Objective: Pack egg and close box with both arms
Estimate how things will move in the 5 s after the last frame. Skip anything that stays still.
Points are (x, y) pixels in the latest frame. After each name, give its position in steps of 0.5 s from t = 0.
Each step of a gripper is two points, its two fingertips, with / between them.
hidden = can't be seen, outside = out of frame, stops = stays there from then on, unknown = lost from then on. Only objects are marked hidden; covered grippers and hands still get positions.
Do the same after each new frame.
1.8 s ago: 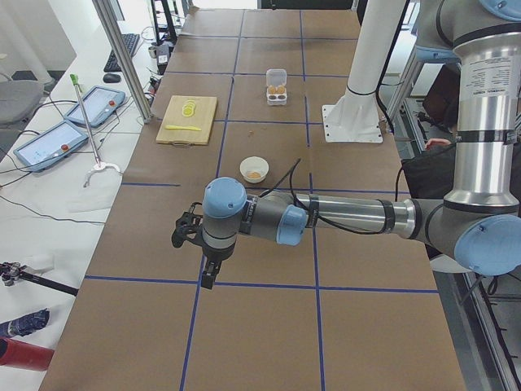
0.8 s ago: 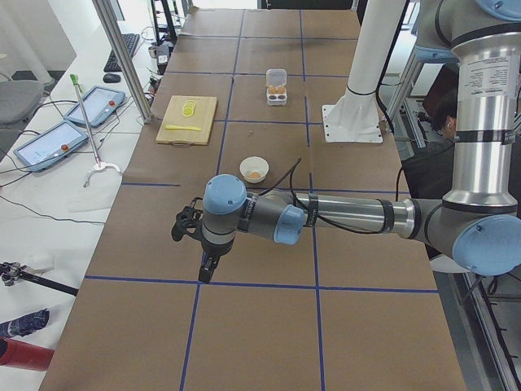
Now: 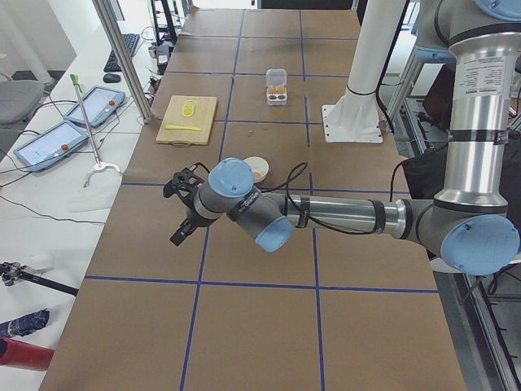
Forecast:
robot's left gripper: (177, 239)/(198, 218) (190, 209)/(210, 190) (213, 183)/(224, 162) (235, 171)/(239, 152) (243, 170)/(244, 155) (248, 174)/(249, 160) (253, 175)/(254, 161) (254, 177)/(255, 163) (254, 179)/(255, 165) stops

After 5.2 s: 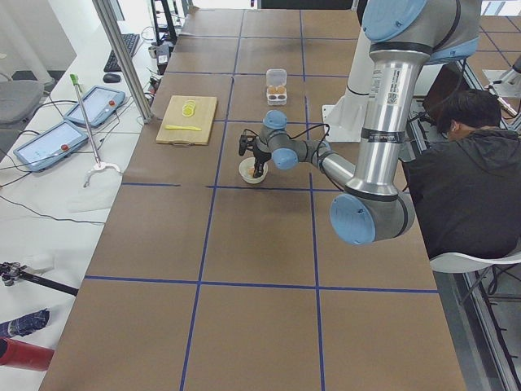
brown egg: (252, 172) (250, 161) (242, 134) (241, 110) (251, 97) (259, 91) (266, 90) (273, 90) (277, 92) stops
robot's left gripper: (255, 177)/(256, 169) (254, 169)/(255, 161) (242, 145)/(246, 137) (236, 114)/(242, 107) (246, 100)/(253, 94) (260, 92)/(268, 88) (268, 87)/(276, 85) (272, 89)/(280, 88) (277, 90)/(284, 88) stops

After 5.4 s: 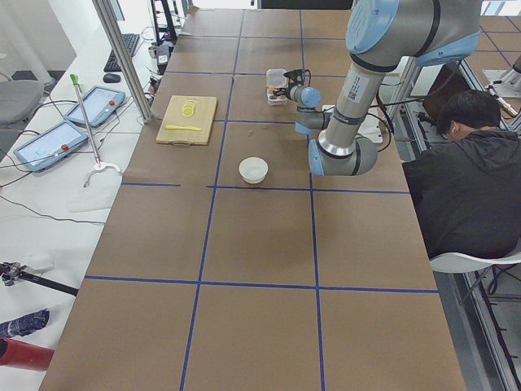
robot's left gripper: (276, 89)/(287, 87) (274, 87)/(288, 84) (272, 80)/(288, 74) (256, 88)/(272, 82) (223, 117)/(239, 108) (182, 160)/(202, 152) (174, 246)/(195, 229) (215, 299)/(230, 270) (229, 301)/(240, 271) (226, 297)/(237, 266) (221, 291)/(233, 261)
robot's right gripper: (253, 7)/outside (253, 7)/outside (253, 7)/outside (253, 7)/outside (253, 7)/outside (253, 7)/(250, 0) (254, 7)/(251, 0) (254, 10)/(252, 3) (257, 23)/(255, 16) (263, 48)/(263, 41) (270, 70)/(270, 63)

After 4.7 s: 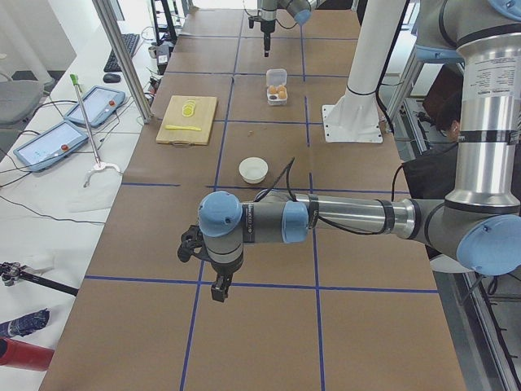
robot's left gripper: (224, 294)/(236, 264) (219, 289)/(231, 259) (216, 287)/(229, 257) (215, 287)/(229, 258) (214, 288)/(227, 258) (213, 287)/(227, 258) (212, 288)/(226, 258) (215, 292)/(229, 262) stops
robot's right gripper: (267, 58)/(267, 51) (271, 75)/(270, 69) (271, 78)/(270, 72) (264, 71)/(264, 63) (257, 40)/(254, 32) (261, 11)/(257, 3) (270, 6)/outside stops

